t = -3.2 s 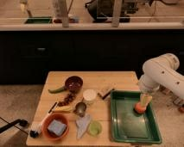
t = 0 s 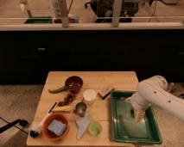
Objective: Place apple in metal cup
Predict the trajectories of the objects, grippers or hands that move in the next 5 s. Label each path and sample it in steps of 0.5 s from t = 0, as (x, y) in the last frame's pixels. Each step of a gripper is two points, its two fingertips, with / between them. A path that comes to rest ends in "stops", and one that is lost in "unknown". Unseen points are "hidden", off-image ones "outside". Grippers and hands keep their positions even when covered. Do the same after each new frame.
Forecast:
robot's right gripper: (136, 121)/(125, 102) (134, 124)/(124, 104) (141, 115)/(127, 99) (145, 112)/(128, 99) (147, 111)/(130, 98) (146, 111)/(129, 98) (146, 111)/(129, 99) (146, 112)/(130, 99) (144, 113)/(128, 100) (144, 114)/(128, 101) (143, 115)/(127, 102)

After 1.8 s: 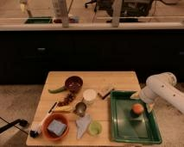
robot's right gripper: (147, 112)/(130, 99) (147, 111)/(130, 98) (146, 111)/(129, 99) (146, 111)/(130, 99) (145, 112)/(128, 100) (144, 114)/(128, 101) (143, 114)/(127, 102) (144, 116)/(128, 102) (143, 117)/(127, 103) (142, 118)/(127, 105) (139, 117)/(128, 107)

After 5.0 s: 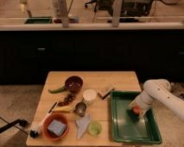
red apple: (137, 110) (135, 109) (132, 109) (130, 109) (128, 108) (125, 108) (123, 107) (121, 107) (118, 107) (116, 106) (114, 106)
robot's right gripper: (139, 117)/(128, 107) (138, 116)/(129, 108) (134, 110)/(132, 108) (131, 107)/(129, 106) (133, 108)/(125, 103) (131, 107)/(122, 101) (127, 106)/(118, 101) (124, 108)/(113, 103) (124, 109)/(114, 105) (118, 110)/(112, 108) (114, 111)/(111, 110)

